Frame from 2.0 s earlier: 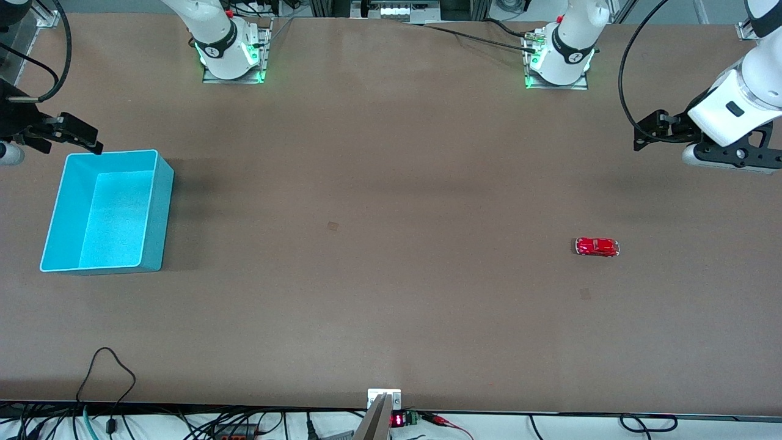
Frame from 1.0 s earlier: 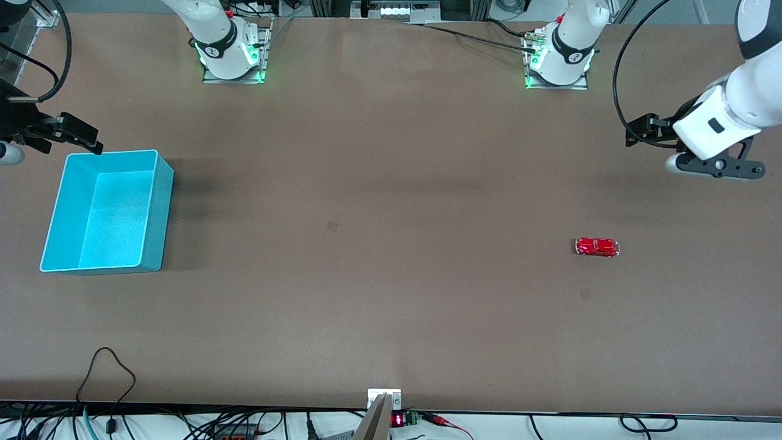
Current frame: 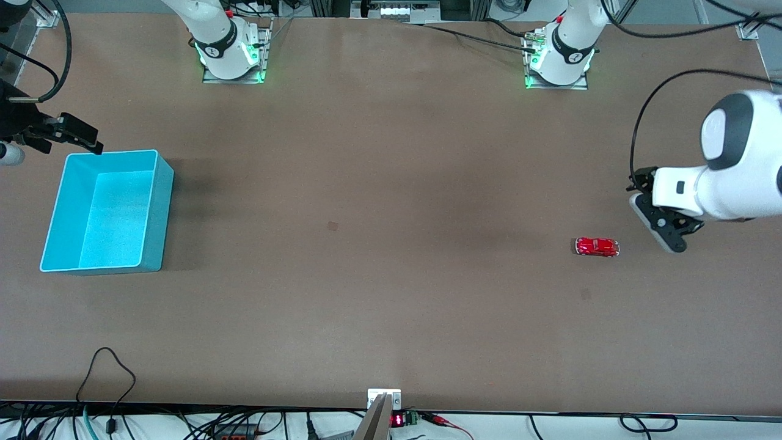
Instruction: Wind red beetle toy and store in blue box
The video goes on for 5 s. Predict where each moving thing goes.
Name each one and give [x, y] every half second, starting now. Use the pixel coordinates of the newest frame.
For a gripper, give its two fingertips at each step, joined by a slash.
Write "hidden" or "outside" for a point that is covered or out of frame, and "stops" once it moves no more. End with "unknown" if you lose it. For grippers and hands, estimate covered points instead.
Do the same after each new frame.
red beetle toy car: [596, 247] [596, 247] [596, 247] [596, 247] [596, 247] [596, 247] [596, 247] [612, 247] [639, 247] [640, 246] [595, 243]
robot's left gripper: [631, 187]/[657, 218] [615, 217]/[625, 251] [602, 222]/[607, 254] [599, 232]/[602, 256] [599, 239]/[601, 253] [599, 240]/[600, 253] [599, 239]/[600, 253] [613, 239]/[615, 252] [656, 239]/[658, 252] [657, 237]/[660, 255] [666, 227]/[671, 260]

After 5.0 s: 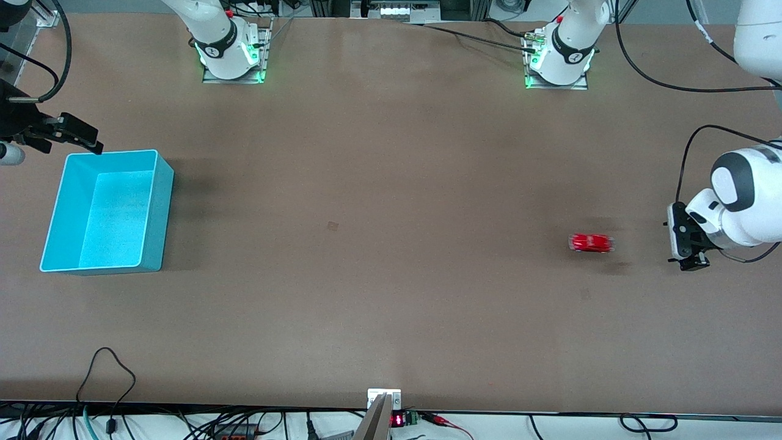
red beetle toy car: [591, 243] [442, 232] [293, 220] [256, 216] [220, 213] [193, 210] stops
robot's left gripper: [667, 226]/[672, 259] [676, 202]/[689, 238] [681, 172]/[705, 206] [681, 163]/[716, 189] [673, 167]/[713, 188] [665, 178]/[711, 185] [663, 180]/[711, 185] [653, 161]/[701, 166] [650, 156]/[697, 160] stops
robot's right gripper: [51, 149]/[98, 150] [51, 149]/[98, 150] [51, 149]/[98, 150] [51, 149]/[98, 150] [51, 150]/[98, 151] [63, 156]/[107, 157] [86, 171]/[127, 171] [112, 196]/[152, 183] [132, 223]/[161, 196] [163, 229]/[174, 196] [183, 228]/[189, 197]

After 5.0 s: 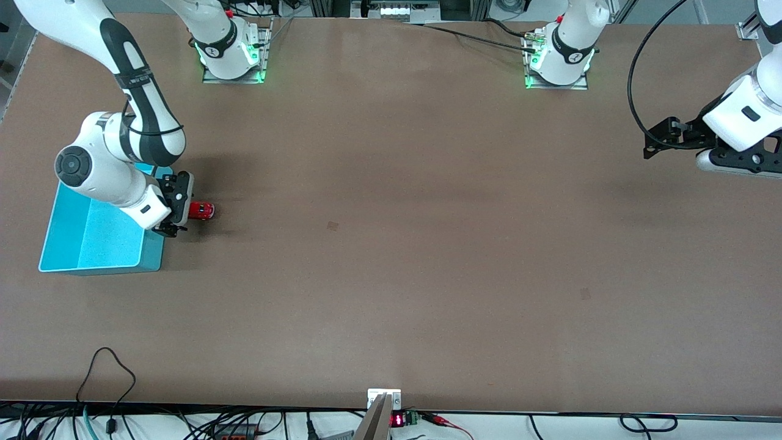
red beetle toy car: [193, 210] [193, 212] [193, 215] [187, 224] [156, 232] [122, 221] [116, 213] [129, 214] stops
robot's right gripper: [182, 228]/[188, 197] [190, 231]/[195, 201] [197, 224]/[199, 207] [189, 233]/[194, 218] [158, 247]/[175, 235] [108, 227]/[127, 225] [105, 218]/[122, 218] [120, 221]/[135, 220] [102, 229]/[133, 228] [64, 227]/[103, 223] [67, 189]/[111, 190]

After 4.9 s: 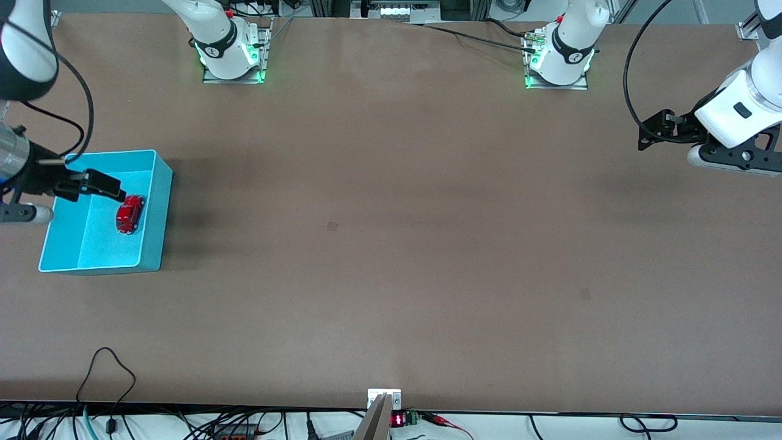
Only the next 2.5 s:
robot's right gripper: [77, 196]/[120, 196] [41, 169]/[87, 172] [51, 162]/[97, 166] [46, 149]/[93, 151] [45, 142]/[92, 144] [46, 139]/[93, 140]

